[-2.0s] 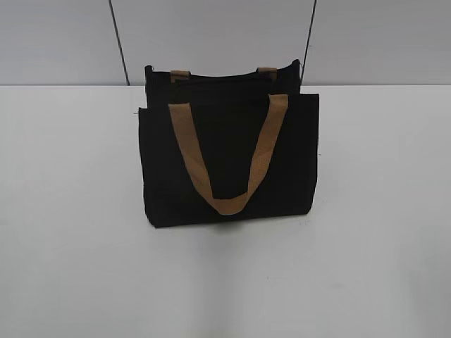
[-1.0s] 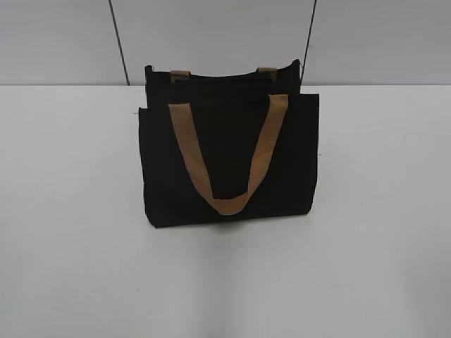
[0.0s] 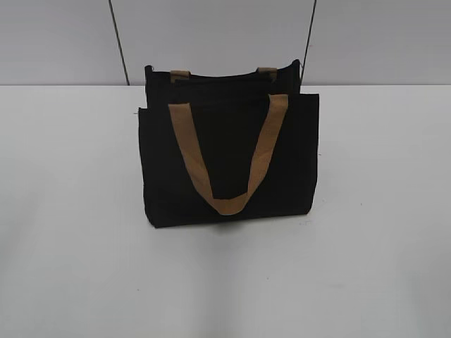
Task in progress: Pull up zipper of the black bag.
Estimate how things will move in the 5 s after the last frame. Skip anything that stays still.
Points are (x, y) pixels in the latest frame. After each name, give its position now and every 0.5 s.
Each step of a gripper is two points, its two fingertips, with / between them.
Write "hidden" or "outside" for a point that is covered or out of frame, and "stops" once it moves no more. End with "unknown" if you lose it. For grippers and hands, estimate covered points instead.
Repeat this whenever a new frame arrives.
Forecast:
metal zipper pull with ring: hidden hidden hidden hidden hidden hidden hidden hidden hidden (135, 97) (136, 63)
robot's left gripper: outside outside outside/(25, 99) (59, 125)/(88, 141) (128, 139)/(144, 160) (158, 149)/(169, 172) (175, 156)/(179, 165) (177, 161)/(178, 162) (177, 153)/(177, 153) (144, 124)/(144, 124) (116, 63)/(116, 63)

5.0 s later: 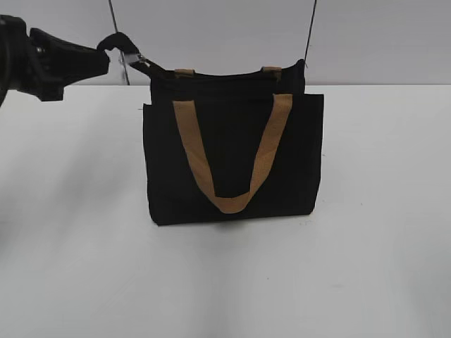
metal zipper pull with ring: (136, 60) (147, 84) (147, 85) (148, 80) (149, 75) (150, 71) stops
robot's left gripper: (114, 60)/(115, 60) (110, 59)/(111, 60) (110, 58)/(111, 59) (108, 46)/(108, 47) (107, 39)/(108, 39) (106, 34)/(107, 35) stops
robot's right gripper: outside outside outside outside (429, 134)/outside (313, 82)/(341, 63) (173, 99)/(198, 79) (135, 101)/(158, 78) (130, 106)/(153, 83) (134, 106)/(150, 90) (141, 95)/(151, 86)

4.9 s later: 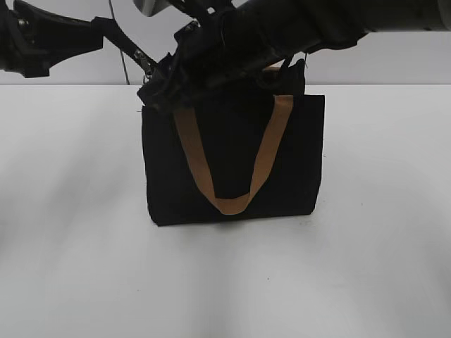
metal zipper pull with ring: (149, 70) (149, 70) (148, 71) (157, 71) (200, 74) (234, 76) (276, 73) (285, 73) (285, 77) (280, 85) (280, 85)
robot's left gripper: (109, 33)/(109, 34) (109, 33)/(109, 34) (106, 27)/(107, 28) (106, 30)/(107, 31) (101, 25)/(102, 26) (95, 25)/(95, 25) (94, 25)/(95, 25) (93, 24)/(94, 25) (93, 24)/(94, 25) (91, 25)/(92, 26) (8, 25)/(46, 38)
robot's right gripper: (140, 97)/(150, 88) (141, 94)/(152, 86) (147, 92)/(147, 92) (167, 95)/(167, 95) (208, 92)/(208, 92) (245, 98)/(245, 98) (286, 90)/(286, 90) (291, 91)/(291, 91) (296, 94)/(296, 94) (287, 99)/(306, 96) (285, 64)/(313, 60)

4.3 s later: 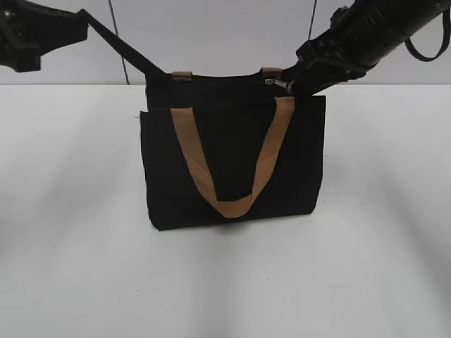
robot's left gripper: (93, 24)/(94, 25) (59, 22)/(78, 33) outside outside/(29, 145) (5, 117)/(42, 113) outside/(19, 127) outside outside outside stops
robot's right gripper: (293, 97)/(299, 95) (282, 77)/(310, 74) (303, 61)/(333, 54) (362, 67)/(397, 64) (448, 106)/outside outside outside outside outside stops

